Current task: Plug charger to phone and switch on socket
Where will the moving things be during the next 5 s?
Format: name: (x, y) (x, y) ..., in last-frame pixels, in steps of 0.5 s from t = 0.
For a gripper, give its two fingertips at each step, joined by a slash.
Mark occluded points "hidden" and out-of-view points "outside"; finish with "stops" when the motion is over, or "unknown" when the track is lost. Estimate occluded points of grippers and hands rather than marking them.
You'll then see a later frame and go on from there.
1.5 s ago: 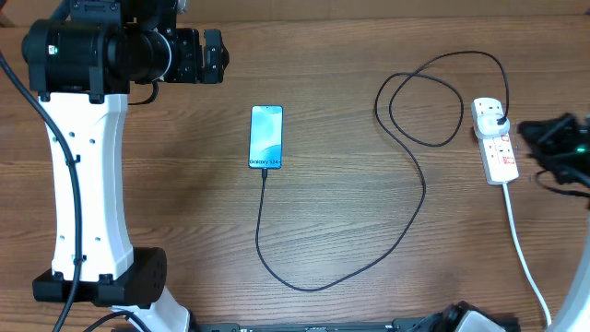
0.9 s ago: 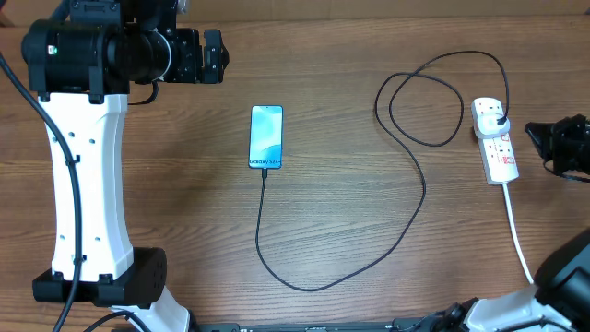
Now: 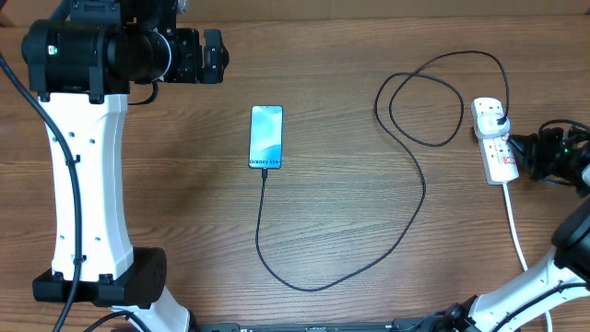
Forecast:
robot's right gripper: (511, 138)/(511, 138) (508, 136)/(508, 136) (506, 136)/(506, 136) (504, 138)/(504, 138) (507, 135)/(507, 135) (507, 135)/(507, 135) (505, 137)/(505, 137) (505, 137)/(505, 137) (504, 137)/(504, 137) (484, 141)/(484, 141) (532, 150)/(532, 150)

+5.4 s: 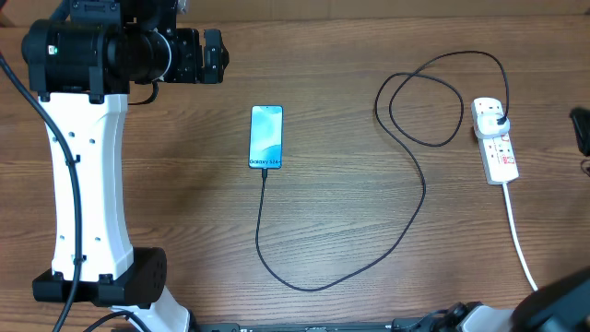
robot's right gripper: (575, 110)/(575, 110) (488, 84)/(488, 84) (411, 150)/(413, 150) (389, 170)/(451, 164) (383, 173)/(444, 164) (372, 145)/(426, 128) (394, 156)/(443, 139) (396, 186)/(442, 170) (393, 197)/(438, 181) stops

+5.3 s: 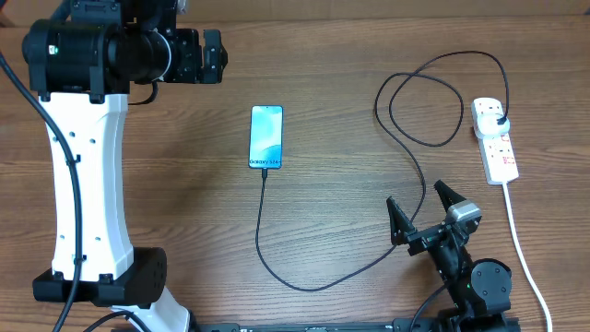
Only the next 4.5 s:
robot's left gripper: (170, 59)/(224, 59) (141, 106)/(200, 106) (144, 141)/(201, 141) (155, 173)/(209, 179) (163, 187)/(214, 197) stops

